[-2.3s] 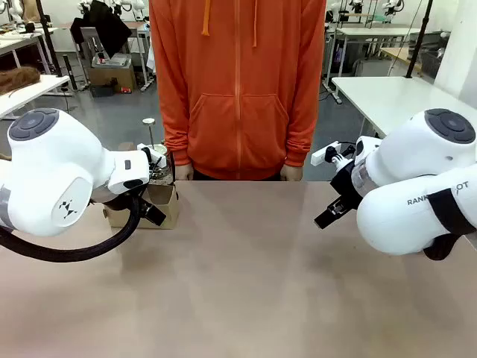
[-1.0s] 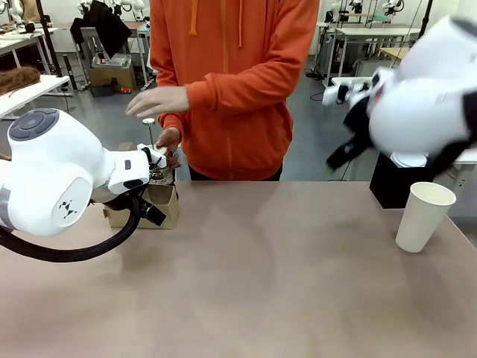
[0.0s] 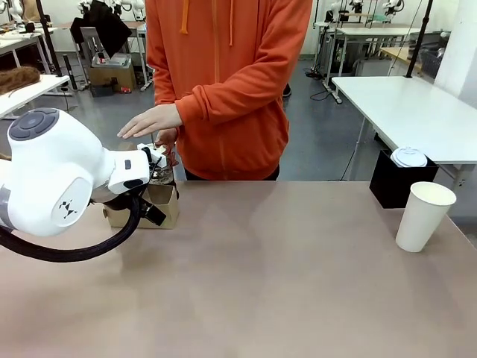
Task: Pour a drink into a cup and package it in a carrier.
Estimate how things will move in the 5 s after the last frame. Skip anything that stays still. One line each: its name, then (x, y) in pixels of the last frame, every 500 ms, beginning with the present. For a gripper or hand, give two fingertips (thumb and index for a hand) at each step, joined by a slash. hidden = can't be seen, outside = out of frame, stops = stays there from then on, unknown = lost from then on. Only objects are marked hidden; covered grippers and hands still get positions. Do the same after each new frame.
glass French press: (157, 164) (157, 165) (157, 165) (157, 166) (157, 166) (157, 166) (152, 154) (142, 129) (136, 123) (141, 119) (167, 117)
hand on the left: (157, 145)/(164, 153) (157, 145)/(164, 153) (158, 146)/(164, 154) (159, 146)/(165, 155) (159, 147)/(165, 155) (160, 147)/(165, 155) (154, 135)/(160, 144) (140, 109)/(148, 119) (133, 100)/(141, 110) (136, 95)/(144, 105) (158, 91)/(162, 102)
hand on the right: (138, 133)/(118, 135) (139, 137)/(119, 140) (141, 141)/(122, 143) (145, 145)/(126, 144) (148, 148)/(132, 146) (149, 148)/(133, 146) (146, 135)/(129, 134) (139, 108)/(121, 106) (133, 96)/(116, 93) (136, 89)/(119, 84) (166, 83)/(149, 79)
robot's right gripper: outside outside outside (475, 179)/outside (471, 198)/outside (452, 209)/(458, 227) (435, 210)/(437, 227) (425, 207)/(425, 224) (412, 206)/(410, 222) (402, 207)/(400, 219) (401, 207)/(400, 219)

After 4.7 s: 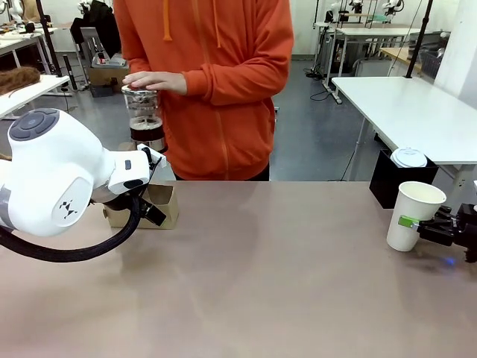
glass French press: (146, 118) (180, 116) (208, 114) (228, 116) (246, 120) (264, 127) (271, 130) (273, 131) (276, 130) (277, 129) (280, 128)
white paper cup: (414, 216) (415, 212) (382, 179) (333, 175) (303, 173) stops
hand on the left: (140, 93)/(148, 104) (170, 89)/(171, 101) (193, 92)/(193, 104) (215, 91)/(214, 102) (239, 92)/(235, 103) (266, 99)/(258, 109) (282, 102)/(273, 111) (290, 103)/(281, 111) (295, 104)/(287, 110) (297, 105)/(289, 111) (302, 105)/(294, 111)
hand on the right: (140, 87)/(123, 81) (183, 81)/(167, 77) (219, 77)/(202, 72) (236, 76)/(223, 72) (253, 79)/(249, 79) (270, 89)/(281, 97) (280, 95)/(298, 107) (285, 98)/(306, 114) (289, 100)/(312, 117) (292, 103)/(315, 119) (296, 104)/(317, 122)
robot's right gripper: (401, 207)/(400, 219) (403, 204)/(401, 216) (369, 170)/(366, 179) (310, 161)/(303, 167) (297, 167)/(287, 173) stops

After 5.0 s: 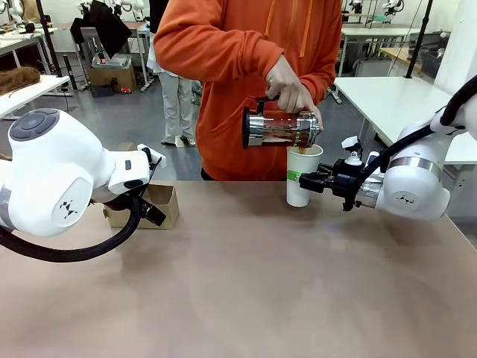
glass French press: (280, 128) (274, 131) (267, 135) (220, 147) (168, 161) (152, 165) stops
white plastic lid: hidden hidden hidden hidden hidden hidden hidden hidden (405, 119) (377, 127) (348, 135)
hand on the left: (302, 105)/(294, 111) (282, 106)/(275, 115) (263, 106)/(257, 119) (212, 117)/(206, 127) (165, 134)/(165, 141) (150, 139)/(155, 148) (191, 160)/(191, 168) (218, 166)/(215, 173) (221, 161)/(219, 169) (228, 163)/(228, 172) (236, 167)/(238, 175)
hand on the right: (296, 104)/(317, 122) (279, 97)/(297, 113) (262, 90)/(277, 104) (217, 102)/(214, 116) (168, 124)/(152, 134) (201, 131)/(192, 138) (342, 126)/(359, 127) (387, 141)/(407, 144) (390, 125)/(419, 125) (361, 127)/(389, 129) (337, 135)/(360, 139)

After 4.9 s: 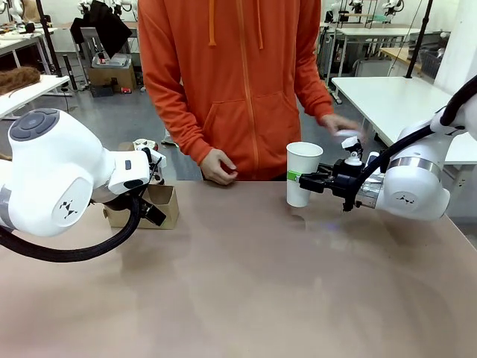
white plastic lid: (348, 135) hidden hidden hidden hidden hidden (345, 109) (311, 141) (305, 149) stops
hand on the left: (235, 167)/(236, 175) (242, 167)/(244, 175) (250, 168)/(251, 174) (258, 168)/(259, 174) (268, 170)/(270, 182) (277, 172)/(281, 190) (284, 171)/(288, 194) (287, 166)/(289, 191) (288, 165)/(289, 191) (289, 165)/(289, 192) (273, 164)/(275, 184)
hand on the right: (333, 134)/(356, 139) (352, 138)/(373, 142) (370, 143)/(390, 146) (389, 147)/(406, 149) (371, 126)/(391, 133) (353, 106)/(376, 116) (328, 106)/(350, 117) (293, 137)/(309, 145) (287, 144)/(299, 154) (287, 148)/(300, 159) (301, 128)/(318, 142)

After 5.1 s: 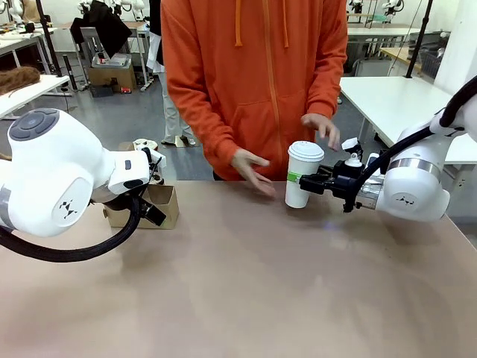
glass French press: (151, 165) (151, 165) (161, 164) (210, 161) (267, 157) (342, 132) (353, 104) hidden hidden hidden hidden
white paper cup: (302, 175) (302, 173) (308, 158) (330, 115) (347, 81) stops
white plastic lid: (306, 151) (307, 149) (313, 131) (336, 78) (356, 37) stops
hand on the left: (269, 163)/(271, 182) (195, 162)/(199, 171) (155, 138)/(161, 148) (203, 133)/(205, 146) (256, 131)/(253, 143) (330, 121)/(332, 130) (339, 93)/(341, 103) outside outside outside outside
hand on the right: (304, 122)/(322, 137) (304, 147)/(309, 155) (303, 145)/(307, 154) (303, 149)/(303, 155) (302, 149)/(299, 155) outside outside outside outside outside outside
robot's left gripper: (162, 223)/(137, 207) (162, 223)/(137, 207) (162, 223)/(137, 207) (162, 223)/(137, 207) (162, 223)/(137, 207) (162, 223)/(137, 207) (162, 223)/(137, 207) (154, 188)/(124, 176) (134, 146)/(100, 140) (144, 150)/(113, 148) (134, 157)/(128, 157)
robot's right gripper: (297, 169)/(288, 175) (297, 169)/(288, 175) (301, 150)/(291, 158) (324, 85)/(316, 91) (335, 75)/(328, 81) stops

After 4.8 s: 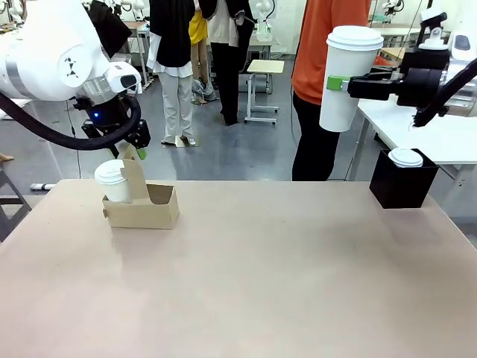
white paper cup: (347, 81) (347, 81) (347, 81) (347, 81) (347, 81) (347, 81) (347, 81) (347, 81) (347, 81) (347, 81) (328, 114)
white plastic lid: (356, 37) (356, 37) (356, 37) (356, 37) (356, 37) (356, 37) (356, 37) (356, 37) (356, 37) (356, 37) (334, 76)
cardboard cup carrier: (141, 200) (141, 200) (139, 200) (146, 189) (155, 175) (200, 194) (229, 223) (238, 245) stops
white lidded paper cup: (118, 189) (118, 189) (116, 188) (121, 177) (128, 164) (174, 182) (206, 210) (215, 233) stops
robot's left gripper: (142, 157)/(123, 155) (135, 156)/(125, 155) (132, 157)/(132, 157) (131, 153)/(131, 153) (138, 124)/(137, 124) (192, 138)/(192, 138) (232, 172)/(231, 172) (243, 200)/(242, 200) (245, 201)/(244, 201) (260, 193)/(228, 188) (245, 173)/(212, 167)
robot's right gripper: (335, 75)/(328, 81) (335, 75)/(328, 81) (335, 75)/(328, 81) (335, 75)/(328, 81) (335, 75)/(328, 81) (335, 75)/(328, 81) (335, 75)/(327, 81) (335, 75)/(328, 81) (335, 75)/(327, 81) (335, 75)/(327, 81) (316, 108)/(315, 115)

